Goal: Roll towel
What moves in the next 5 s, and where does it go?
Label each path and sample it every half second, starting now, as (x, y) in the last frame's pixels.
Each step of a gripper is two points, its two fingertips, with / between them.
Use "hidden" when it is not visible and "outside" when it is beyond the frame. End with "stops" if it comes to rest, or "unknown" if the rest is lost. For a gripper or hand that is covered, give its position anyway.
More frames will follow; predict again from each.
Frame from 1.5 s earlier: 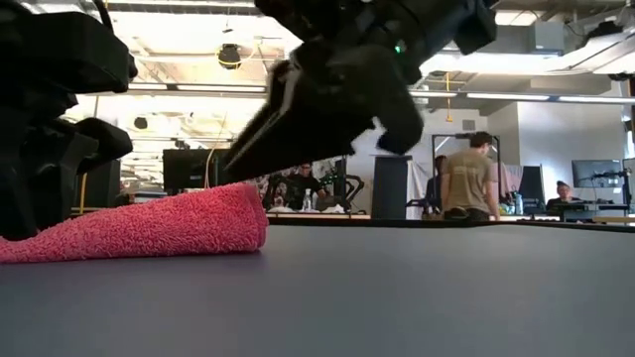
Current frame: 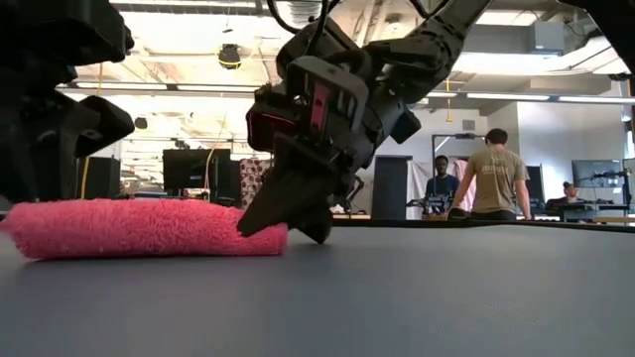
pink towel: (147, 229) (150, 226) (153, 223) (157, 221) (162, 221) (167, 220) (170, 221) (168, 222) (172, 222) stops
robot's left gripper: (56, 201)/(30, 198) (97, 109)/(69, 97) (106, 179)/(70, 182) (107, 182)/(76, 183) (108, 215)/(91, 220) (94, 241)/(94, 241) (90, 218)/(90, 218) (90, 233)/(89, 233) (108, 224)/(108, 224) (115, 219)/(115, 219) (114, 214)/(114, 214)
robot's right gripper: (240, 262)/(240, 265) (240, 251)/(242, 255) (239, 247)/(241, 251) (239, 247)/(240, 251) (238, 247)/(239, 250) (236, 248)/(239, 255) (253, 231)/(260, 244) (255, 208)/(260, 218) (242, 168)/(241, 169) (238, 216)/(234, 195) (240, 258)/(235, 228)

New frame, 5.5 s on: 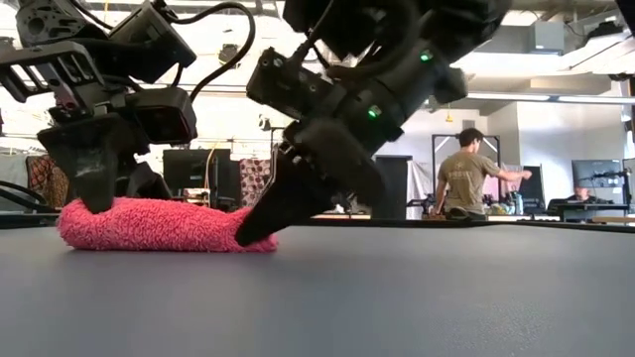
pink towel: (168, 226) (171, 224) (177, 224) (183, 228) (186, 229) (188, 224) (188, 221) (186, 222) (182, 226) (178, 229) (177, 228)
robot's left gripper: (114, 218)/(107, 209) (114, 195)/(96, 178) (137, 118)/(111, 109) (130, 206)/(126, 207) (135, 224)/(135, 224) (127, 228)/(127, 228) (128, 228)/(128, 228) (125, 228)/(125, 228) (121, 227)/(121, 227) (110, 228)/(110, 228) (89, 230)/(87, 230)
robot's right gripper: (233, 266)/(233, 264) (238, 269)/(239, 271) (239, 266)/(241, 268) (237, 264)/(240, 267) (234, 248)/(244, 260) (254, 214)/(268, 234) (262, 153)/(263, 162) (242, 217)/(241, 194) (241, 227)/(242, 213) (253, 262)/(255, 263) (261, 283)/(262, 285)

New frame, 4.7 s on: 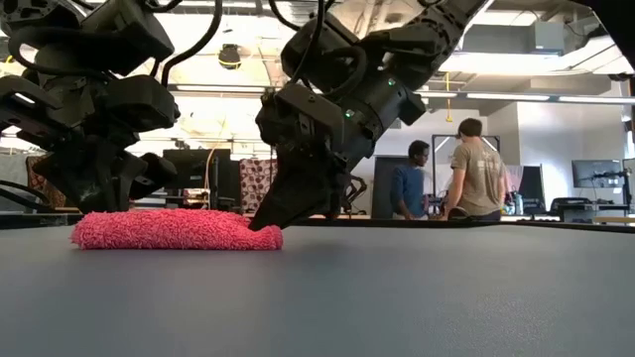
robot's left gripper: (98, 235)/(98, 235) (111, 198)/(104, 197) (165, 152)/(146, 148) (169, 221)/(148, 224) (167, 230)/(155, 224) (161, 228)/(157, 223) (159, 227)/(156, 222) (153, 224)/(149, 217) (143, 196)/(138, 187) (186, 149)/(183, 141) (208, 178)/(201, 159)
robot's right gripper: (259, 284)/(260, 285) (261, 281)/(262, 283) (260, 270)/(261, 272) (259, 263)/(260, 265) (262, 245)/(265, 252) (284, 217)/(286, 223) (220, 174)/(222, 177) (222, 244)/(223, 245) (231, 255)/(232, 256) (230, 253)/(231, 253) (227, 250)/(227, 251)

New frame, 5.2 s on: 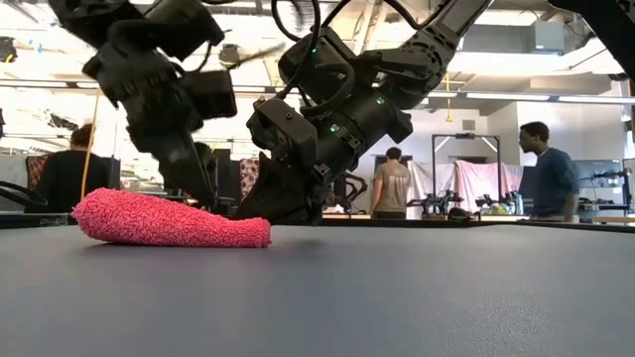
pink towel: (169, 222) (169, 224) (169, 225) (127, 226) (46, 226) (19, 224) (18, 224) (15, 232) (24, 231) (31, 229) (25, 226)
robot's left gripper: (210, 198)/(202, 182) (192, 241)/(187, 238) (160, 261)/(157, 262) (127, 251)/(127, 251) (23, 242)/(23, 242) outside outside (4, 245)/(17, 241) outside/(31, 227) (89, 162)/(111, 139) (116, 225)/(121, 222)
robot's right gripper: (226, 249)/(227, 250) (227, 251)/(228, 251) (225, 215)/(226, 216) (271, 160)/(272, 161) (344, 127)/(344, 129) (365, 108)/(364, 111) (362, 97)/(362, 100) (362, 93)/(362, 96) (363, 94)/(362, 97) (359, 98)/(358, 101) (350, 106)/(350, 109)

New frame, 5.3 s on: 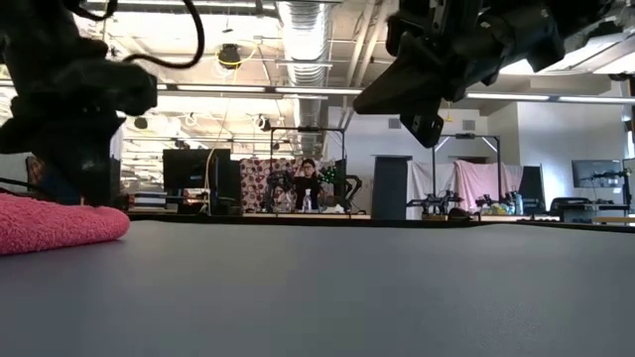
robot's left gripper: (104, 203)/(106, 203) (195, 103)/(195, 102) (250, 54)/(250, 54) (177, 53)/(177, 53) (163, 81)/(163, 81) (164, 99)/(164, 99) stops
robot's right gripper: (347, 119)/(347, 121) (349, 105)/(349, 107) (381, 105)/(382, 107) (414, 118)/(414, 119) (433, 129)/(433, 130) (449, 149)/(448, 150) (461, 189)/(461, 190) (466, 200)/(466, 201) stops

